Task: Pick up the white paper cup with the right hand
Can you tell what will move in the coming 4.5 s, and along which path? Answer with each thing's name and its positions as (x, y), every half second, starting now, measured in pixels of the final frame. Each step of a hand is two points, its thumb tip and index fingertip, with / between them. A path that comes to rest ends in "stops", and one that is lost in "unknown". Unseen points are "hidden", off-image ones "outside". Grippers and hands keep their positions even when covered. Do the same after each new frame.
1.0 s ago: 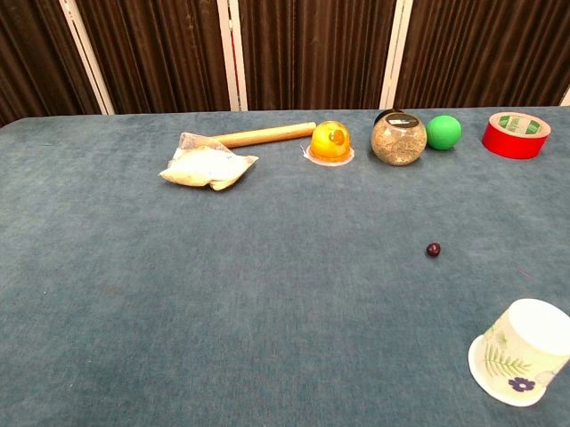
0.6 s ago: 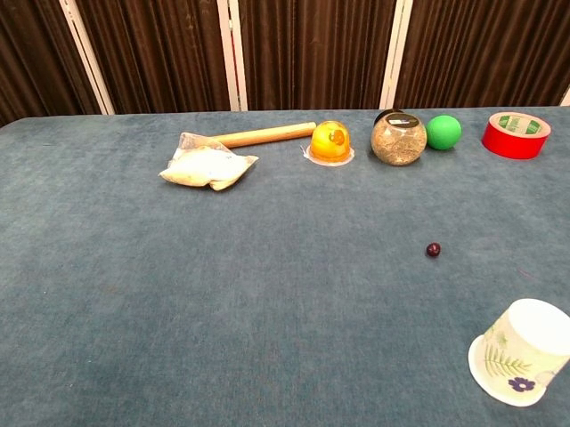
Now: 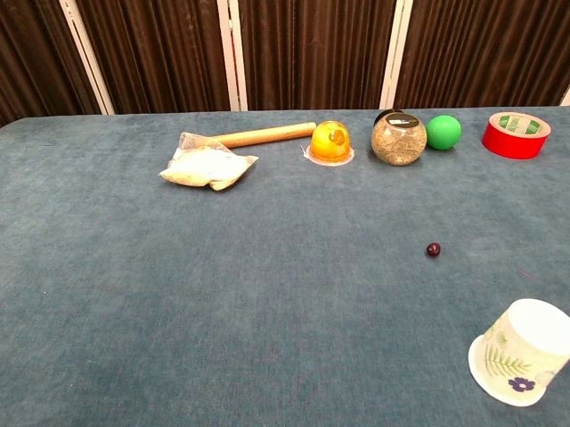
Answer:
white paper cup with floral print: (519, 352) (519, 352) (519, 352) (519, 352) (532, 370) (515, 282) (480, 235) (454, 227) (445, 226) (434, 223)
right five-fingered robot hand: outside (568, 342)/(533, 257) (568, 369)/(496, 278) (568, 391)/(481, 308) (561, 390)/(511, 348) (536, 296)/(495, 259) (489, 243)/(459, 214) (458, 234)/(433, 207) (459, 236)/(424, 194) (490, 244)/(432, 171)

